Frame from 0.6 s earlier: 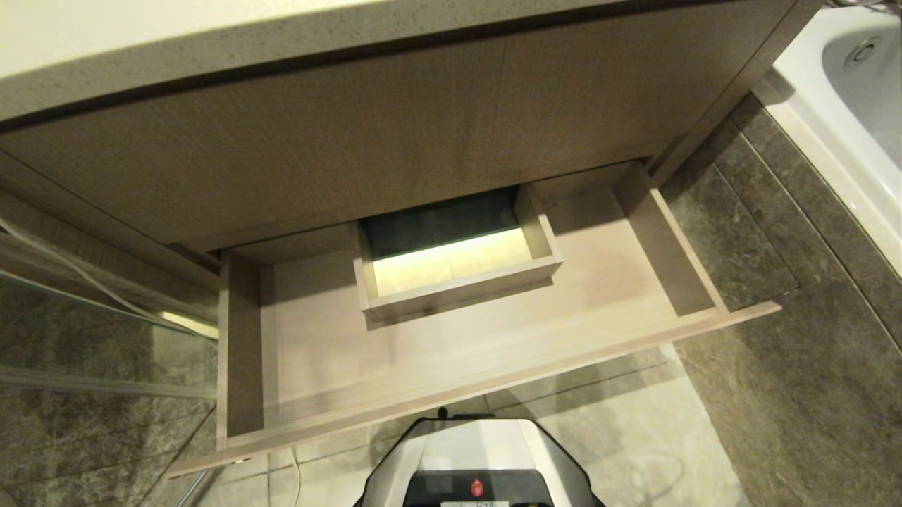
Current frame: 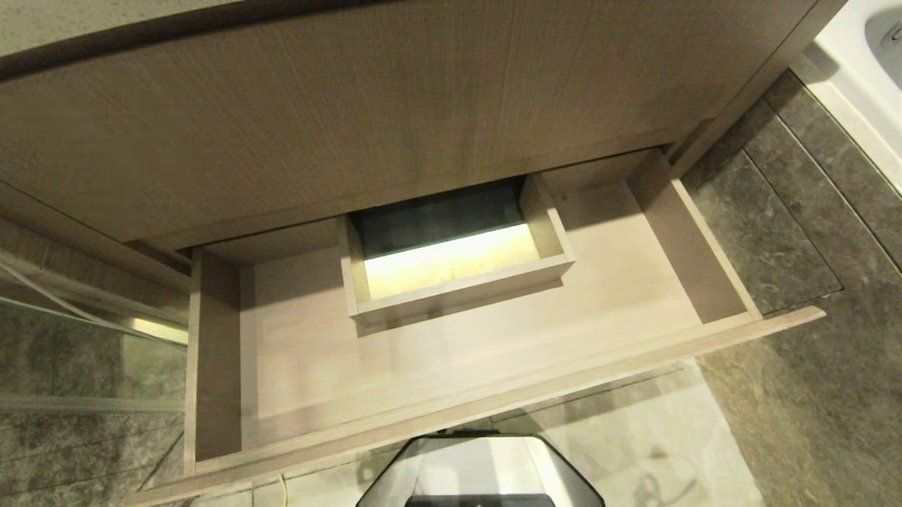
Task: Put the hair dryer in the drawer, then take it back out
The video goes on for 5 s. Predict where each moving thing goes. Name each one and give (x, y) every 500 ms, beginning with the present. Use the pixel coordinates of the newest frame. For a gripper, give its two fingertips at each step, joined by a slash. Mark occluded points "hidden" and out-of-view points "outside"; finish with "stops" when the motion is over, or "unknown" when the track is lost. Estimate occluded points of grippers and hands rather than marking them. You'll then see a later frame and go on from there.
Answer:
light wooden drawer: (459, 327) (457, 334) (455, 341) (455, 346) (457, 349) (457, 349) (457, 349) (452, 329) (445, 296) (425, 211) (423, 203)
robot's right gripper: outside outside outside outside outside outside (888, 456)/(890, 455) (839, 399)/(841, 398) (806, 293)/(808, 291) (801, 243)/(803, 242) (837, 322)/(839, 321)

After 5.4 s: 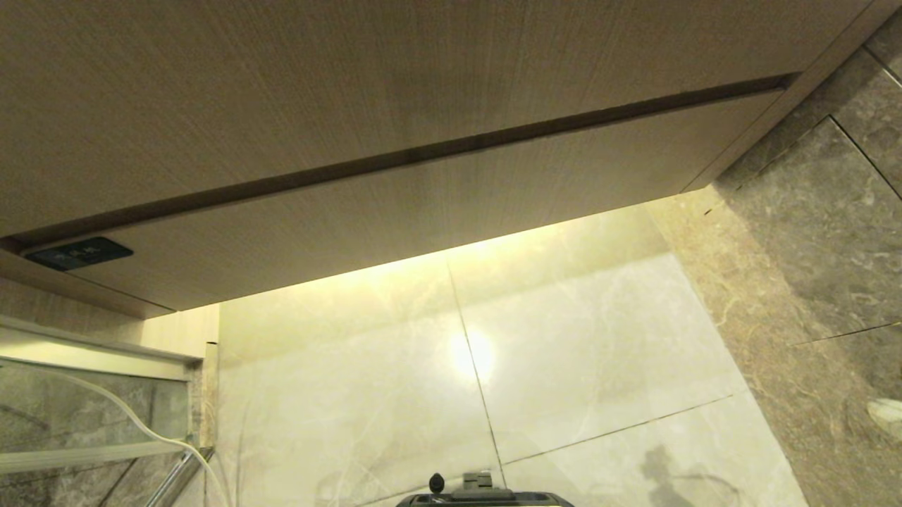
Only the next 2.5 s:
robot's right gripper: (884, 401)/(886, 400) outside outside outside stops

